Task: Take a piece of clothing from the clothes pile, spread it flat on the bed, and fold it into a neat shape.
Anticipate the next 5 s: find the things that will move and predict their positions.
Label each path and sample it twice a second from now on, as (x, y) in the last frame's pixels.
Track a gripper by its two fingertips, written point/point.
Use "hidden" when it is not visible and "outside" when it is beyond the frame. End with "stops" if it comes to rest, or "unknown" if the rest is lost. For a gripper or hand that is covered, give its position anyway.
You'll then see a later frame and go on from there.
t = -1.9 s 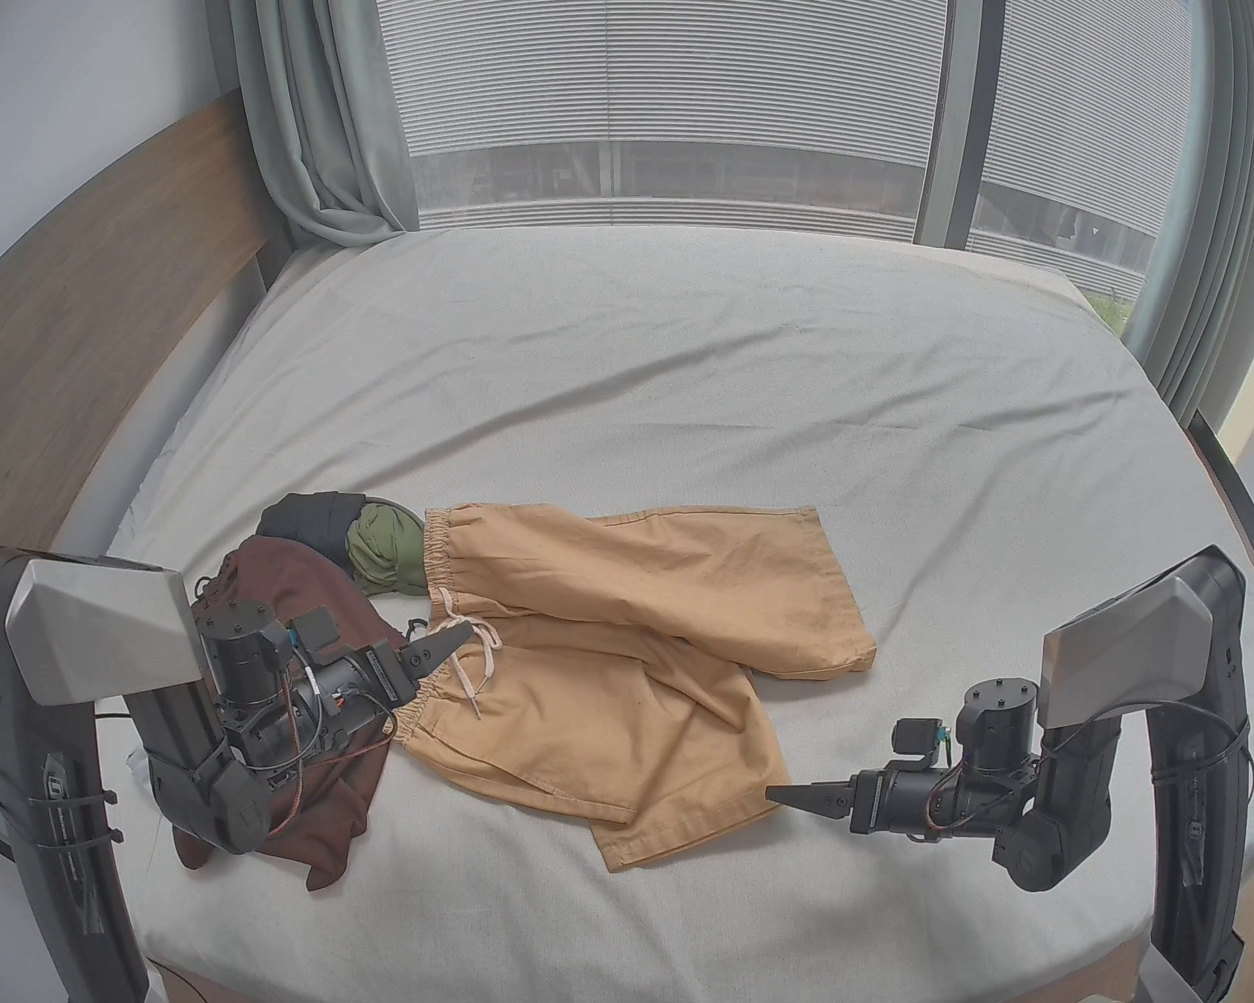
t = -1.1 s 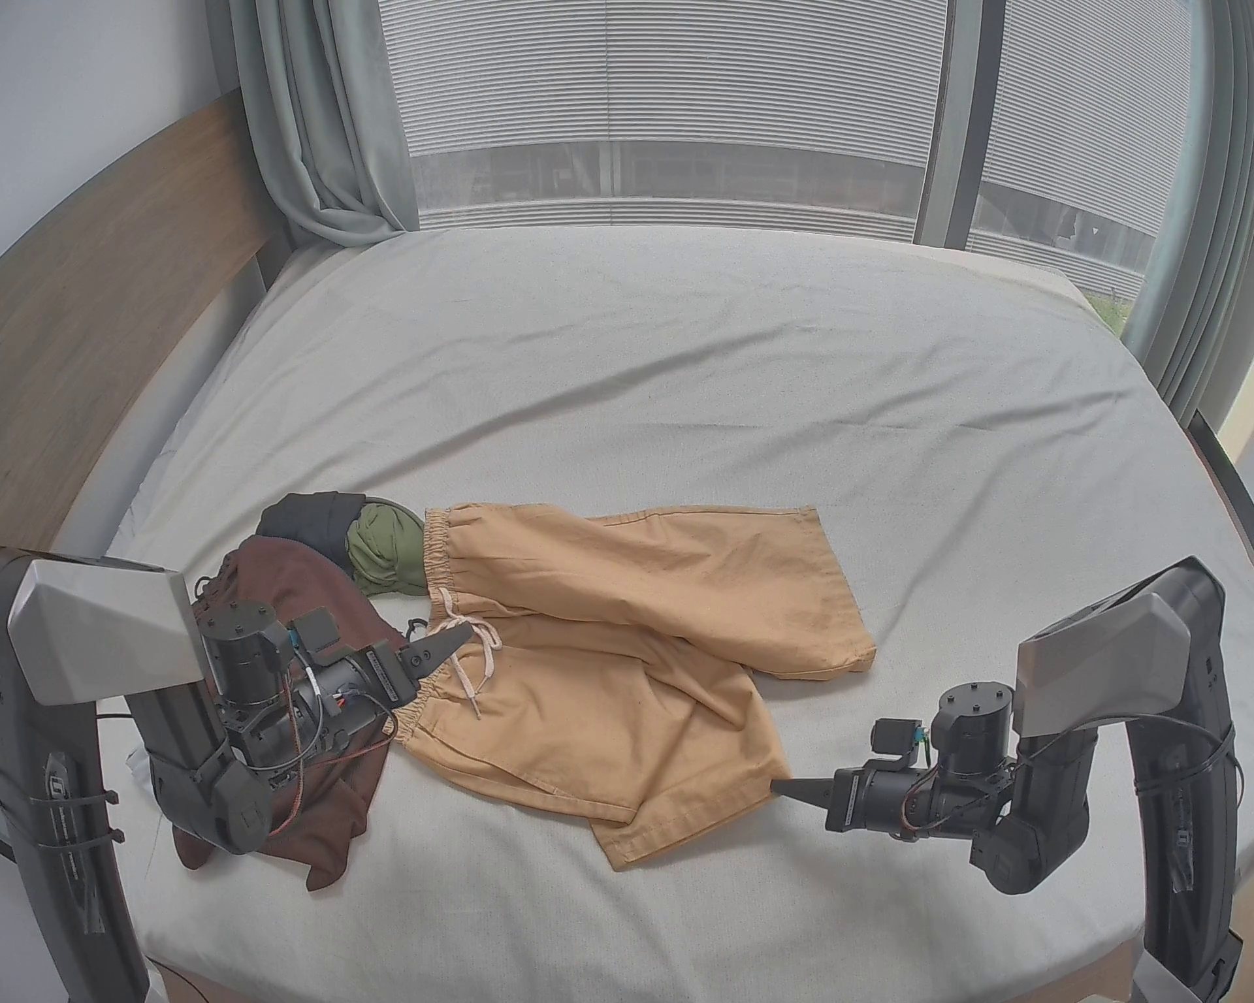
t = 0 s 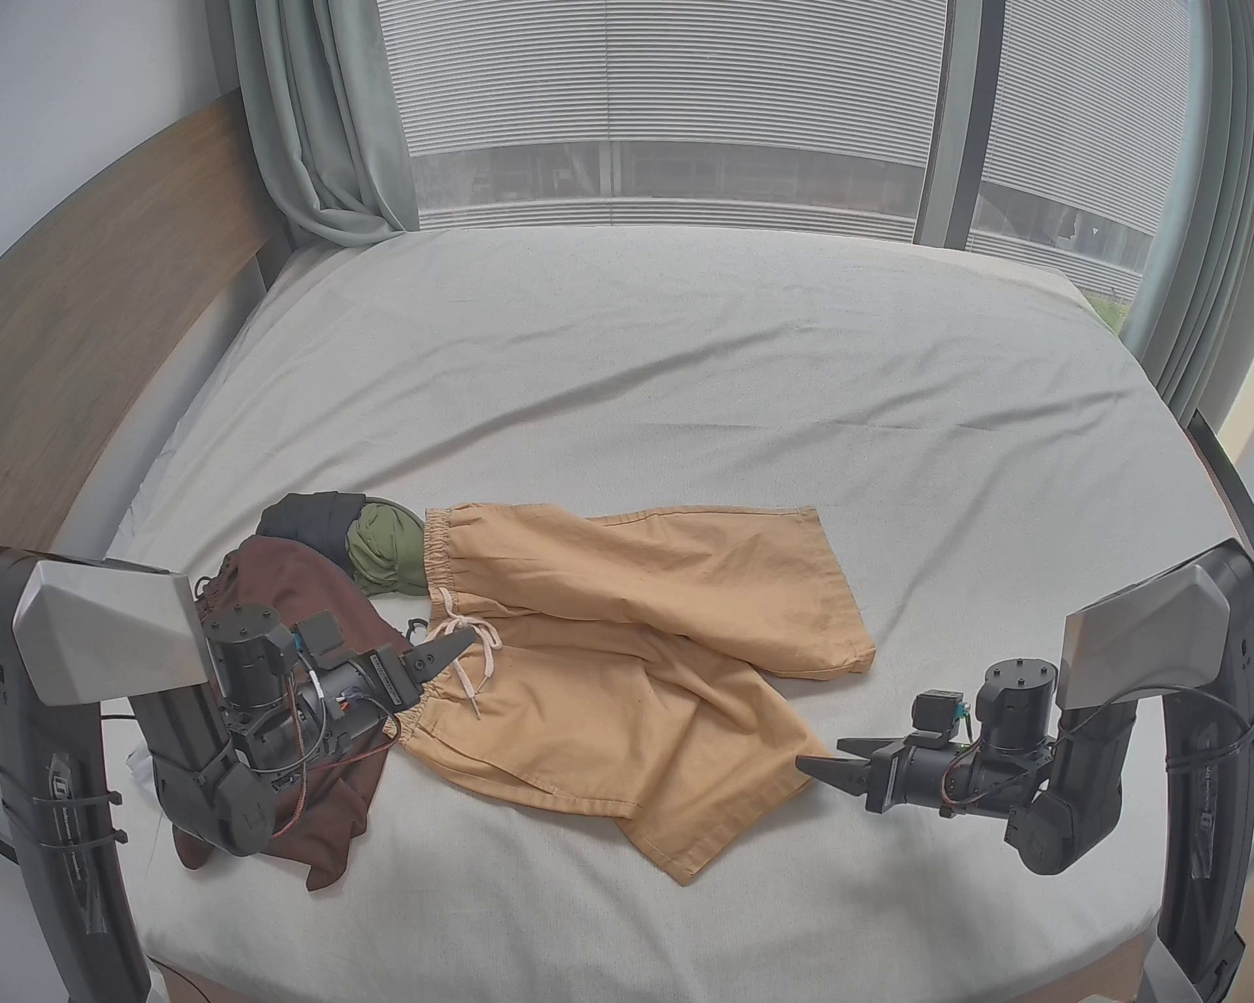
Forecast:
robot's right gripper: (801, 754)/(839, 740) (820, 792)/(873, 752) (802, 776)/(851, 738) (835, 743)/(838, 741) (842, 760)/(850, 753) (794, 776)/(846, 732) (816, 744)/(819, 742) (853, 702)/(855, 700) (862, 667)/(865, 666) (849, 666)/(905, 635) (908, 622)/(964, 593)

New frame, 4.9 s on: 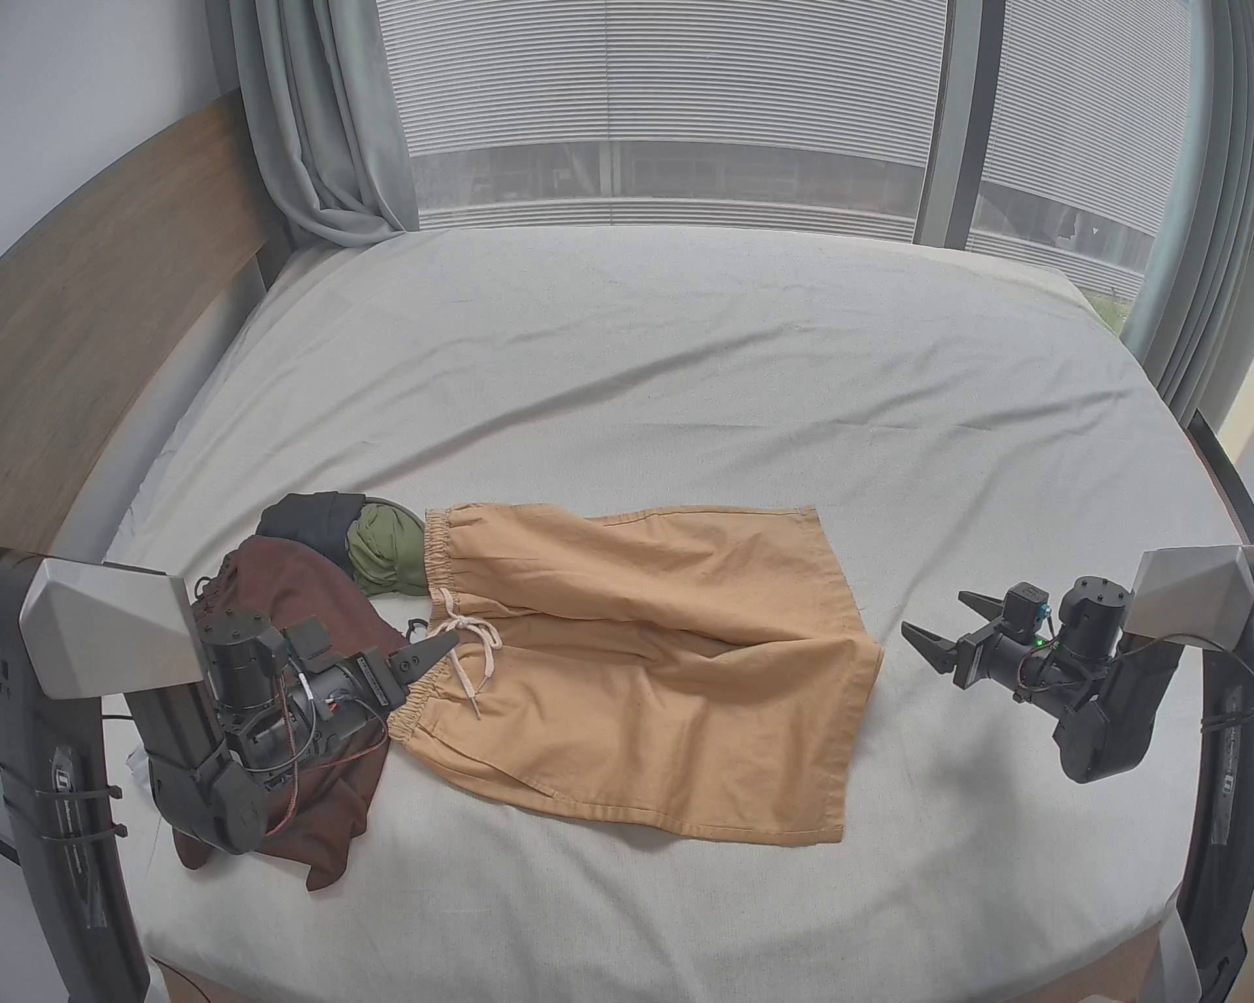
robot's left gripper: (401, 658)/(454, 635) (392, 683)/(444, 657) (381, 709)/(431, 682) (388, 722)/(438, 695) (406, 709)/(413, 705) (408, 708)/(413, 705) (409, 706)/(413, 704) (408, 703)/(412, 701) (408, 702)/(412, 700) (408, 701)/(412, 699) (425, 744)/(429, 742)
robot's right gripper: (906, 622)/(962, 594) (886, 625)/(944, 592) (855, 641)/(914, 603) (853, 642)/(912, 605) (853, 657)/(912, 619) (833, 745)/(888, 721) (807, 825)/(862, 800) (780, 854)/(834, 827) (786, 850)/(834, 825) (815, 829)/(818, 828) (842, 836)/(845, 834)

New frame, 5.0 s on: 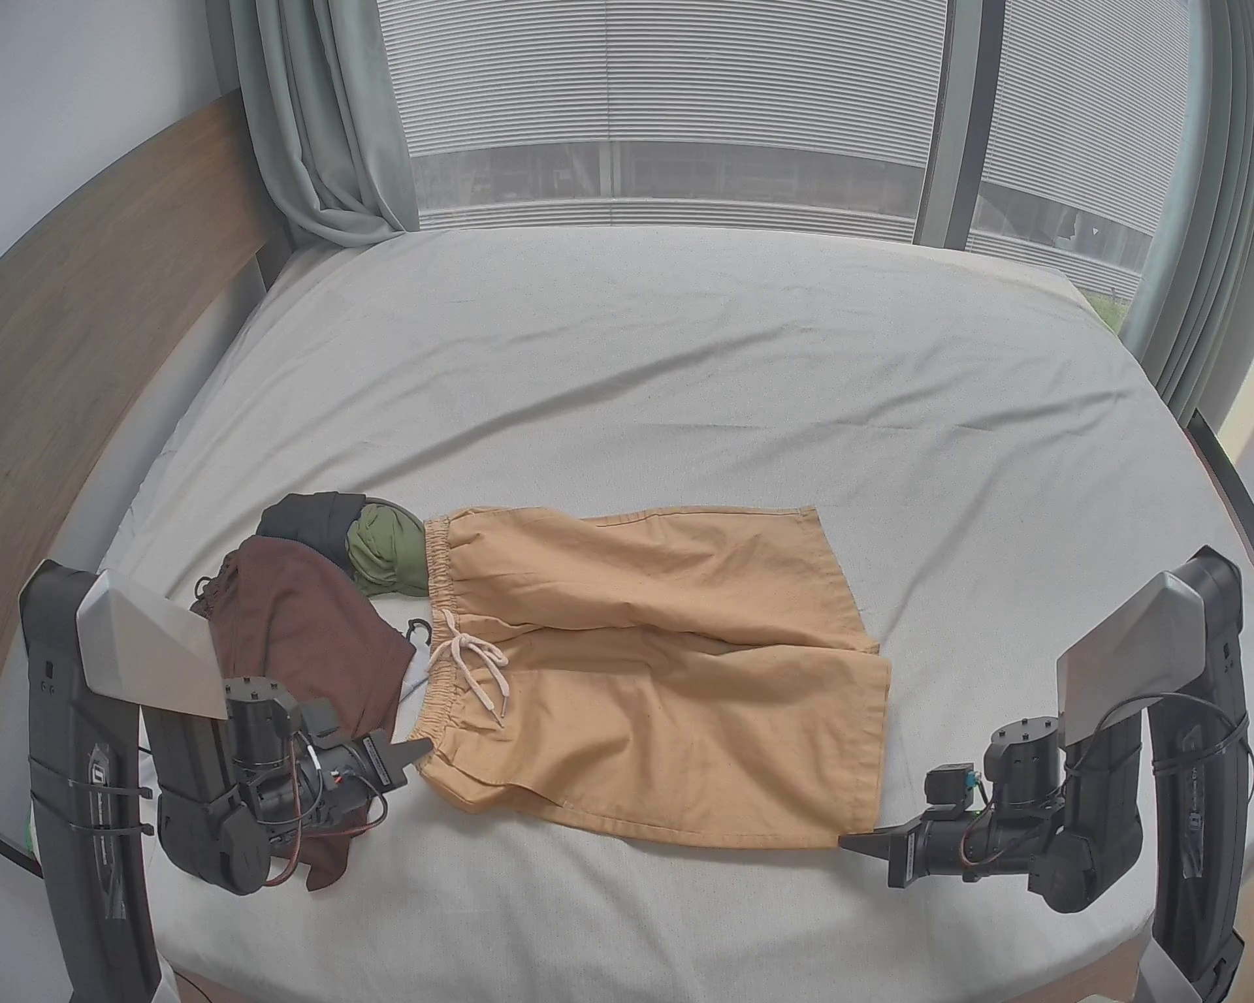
tan drawstring shorts: (654, 676) (656, 694) (656, 709) (655, 711) (655, 715) (656, 721) (656, 721) (655, 708) (653, 686) (652, 665) (655, 649)
robot's left gripper: (425, 744)/(429, 742) (413, 803)/(418, 803) (412, 800)/(417, 799) (413, 798)/(418, 797) (413, 798)/(418, 797) (412, 823)/(416, 823) (408, 838)/(413, 838) (418, 788)/(422, 787) (414, 736)/(418, 734) (408, 712)/(412, 710) (410, 697)/(414, 694)
robot's right gripper: (842, 836)/(845, 834) (876, 876)/(879, 875) (872, 881)/(882, 876) (841, 890)/(894, 864) (868, 876)/(872, 874) (881, 885)/(884, 883) (881, 877)/(884, 876) (887, 830)/(890, 829) (884, 771)/(887, 770) (879, 689)/(882, 689) (885, 637)/(888, 637)

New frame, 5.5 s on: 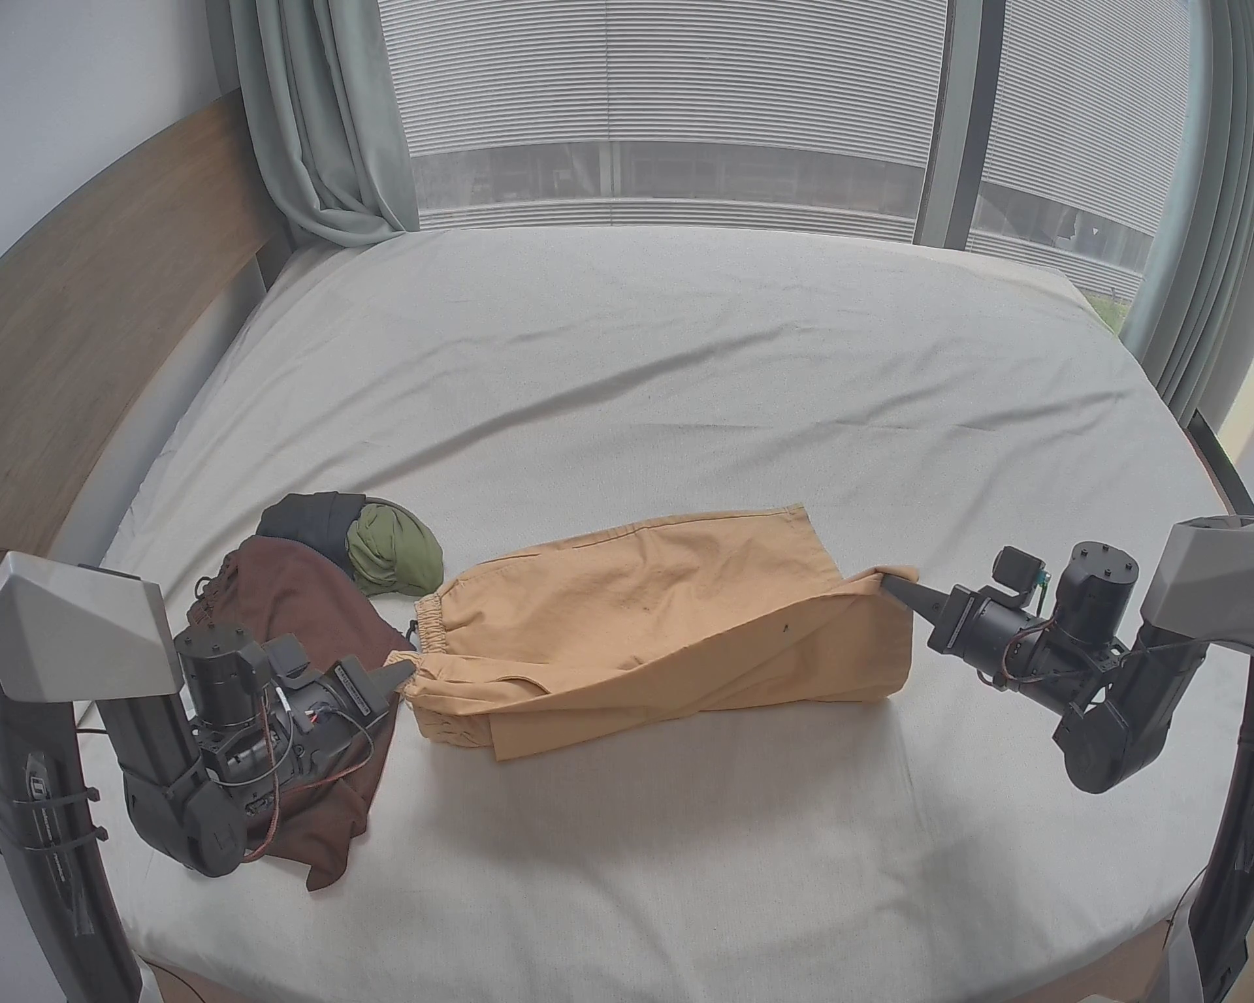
tan drawstring shorts: (662, 635) (665, 625) (663, 617) (659, 610) (655, 609) (653, 610) stops
robot's left gripper: (406, 668)/(410, 664) (404, 645)/(408, 641) (397, 631)/(400, 626) (393, 608)/(397, 603) (402, 602)/(405, 598) (410, 602)/(413, 598) (411, 603)/(415, 598) (389, 617)/(427, 566) (387, 599)/(424, 546) (366, 597)/(420, 573) (365, 632)/(427, 622)
robot's right gripper: (889, 578)/(891, 579) (873, 544)/(875, 545) (856, 503)/(859, 504) (847, 487)/(849, 488) (831, 487)/(833, 489) (823, 494)/(825, 495) (816, 492)/(822, 495) (797, 483)/(845, 505) (797, 526)/(849, 549) (822, 568)/(865, 593) (811, 634)/(857, 656)

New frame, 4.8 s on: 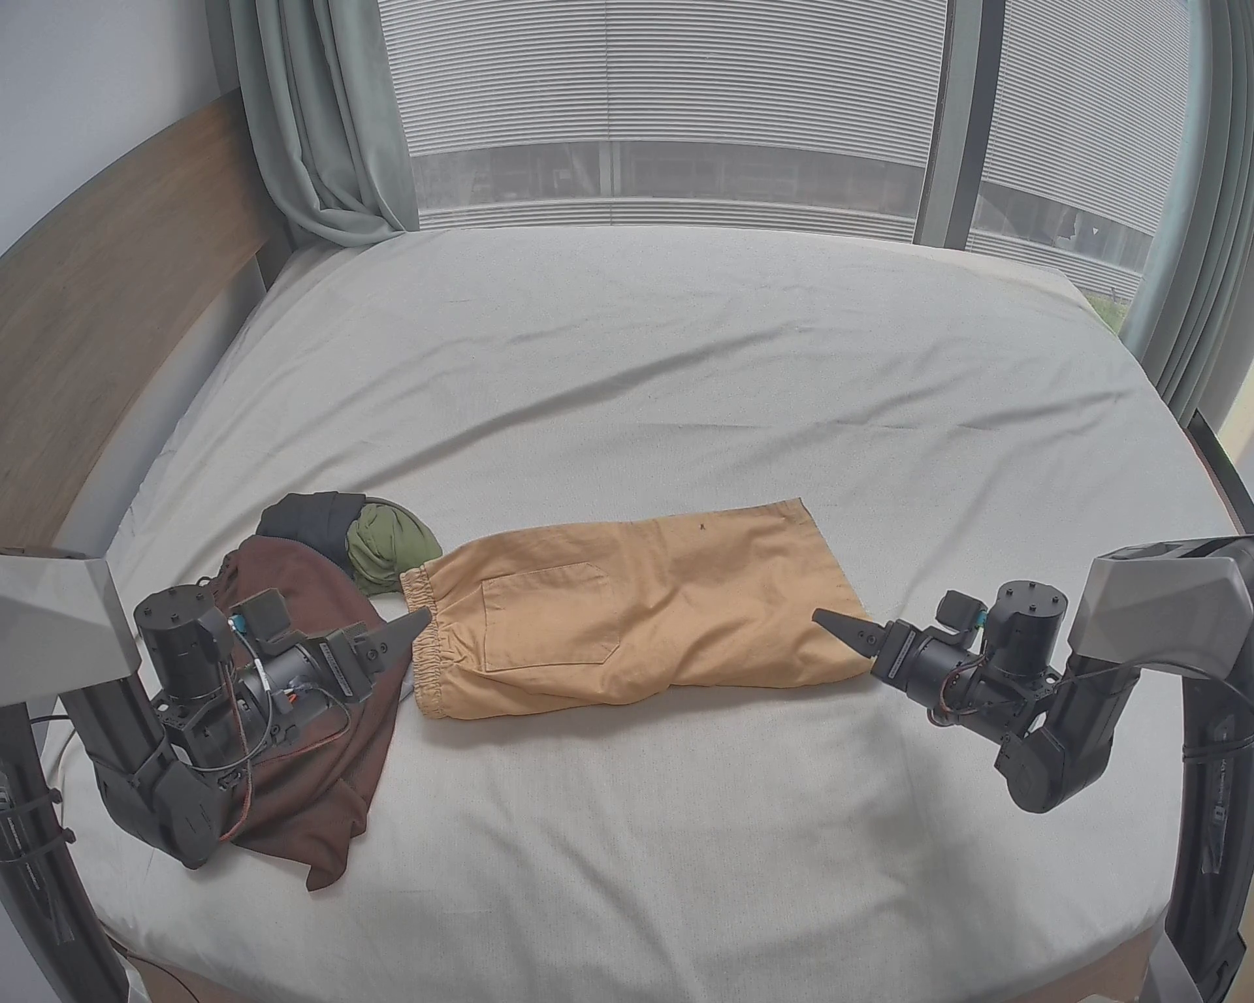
tan drawstring shorts: (645, 609) (645, 609) (645, 609) (645, 609) (645, 609) (645, 611) (651, 621) (681, 660) (707, 694) (717, 707) (727, 719)
robot's left gripper: (364, 623)/(425, 612) (365, 640)/(429, 633) (365, 642)/(429, 636) (366, 645)/(429, 638) (364, 646)/(427, 640) (365, 649)/(428, 642) (365, 656)/(428, 649) (366, 660)/(428, 652) (368, 665)/(430, 657) (385, 680)/(445, 670) (410, 699)/(468, 688)
robot's right gripper: (820, 609)/(864, 633) (792, 654)/(838, 674) (783, 666)/(829, 686) (757, 662)/(806, 681) (732, 639)/(783, 659) (736, 639)/(772, 652) (759, 659)/(763, 661) (788, 691)/(793, 692) (836, 763)/(841, 763) (856, 773)/(861, 774) (835, 778)/(887, 781)

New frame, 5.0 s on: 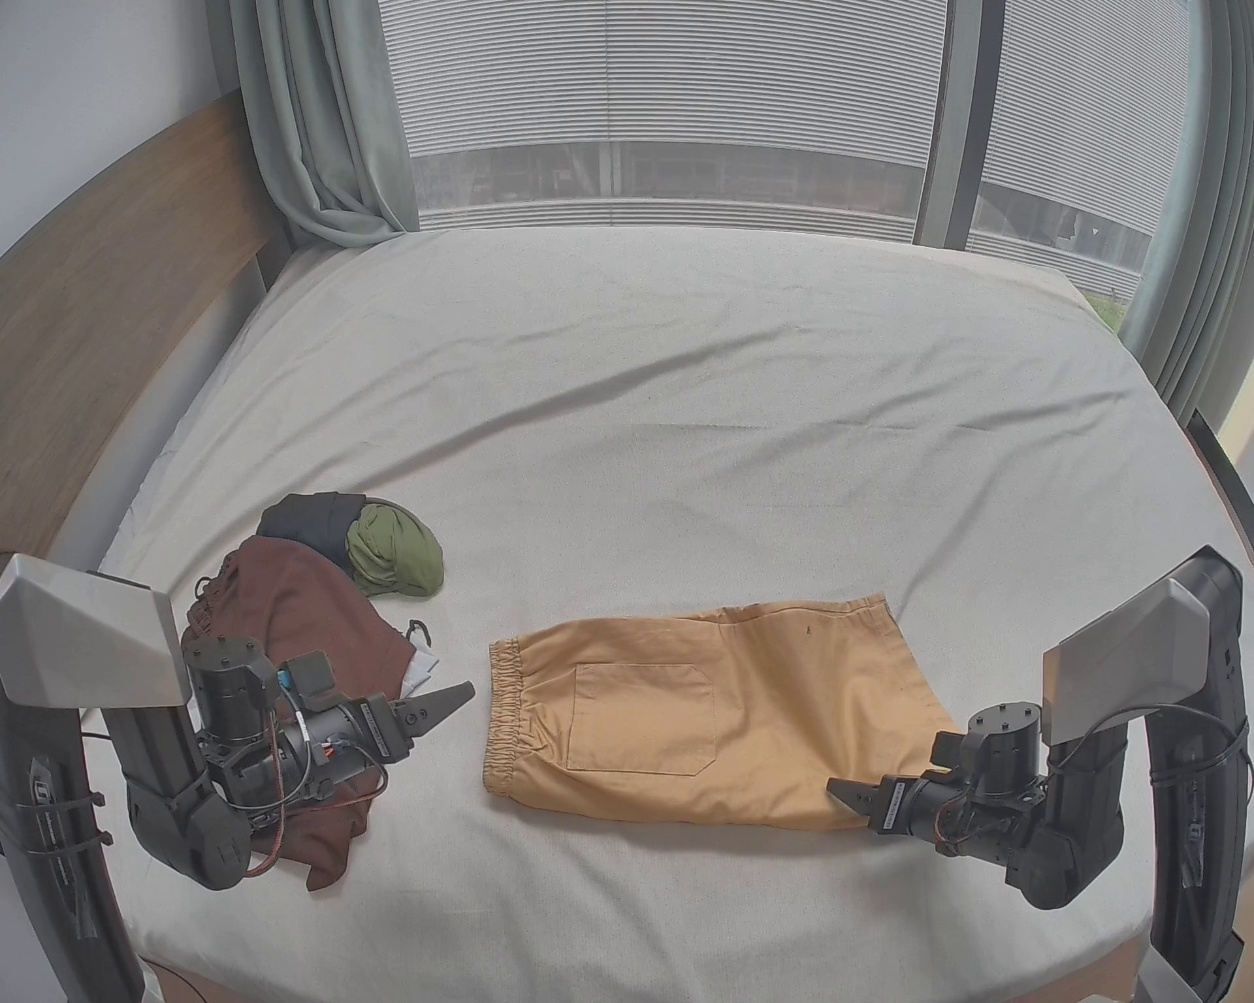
tan drawstring shorts: (727, 719) (727, 719) (727, 719) (727, 719) (727, 719) (727, 719) (729, 719) (714, 719) (693, 721) (668, 728) (658, 733)
robot's left gripper: (410, 699)/(468, 688) (438, 725)/(491, 704) (457, 754)/(512, 732) (483, 758)/(541, 738) (498, 748)/(556, 727) (515, 735)/(570, 708) (537, 727)/(548, 722) (521, 726)/(528, 722) (483, 715)/(489, 711) (457, 720)/(462, 715) (428, 726)/(434, 722)
robot's right gripper: (835, 778)/(887, 781) (807, 847)/(873, 837) (803, 822)/(869, 812) (809, 803)/(873, 795) (807, 800)/(872, 792) (806, 800)/(870, 792) (806, 792)/(870, 785) (825, 738)/(885, 744) (830, 746)/(889, 755) (823, 760)/(883, 767) (800, 784)/(863, 784)

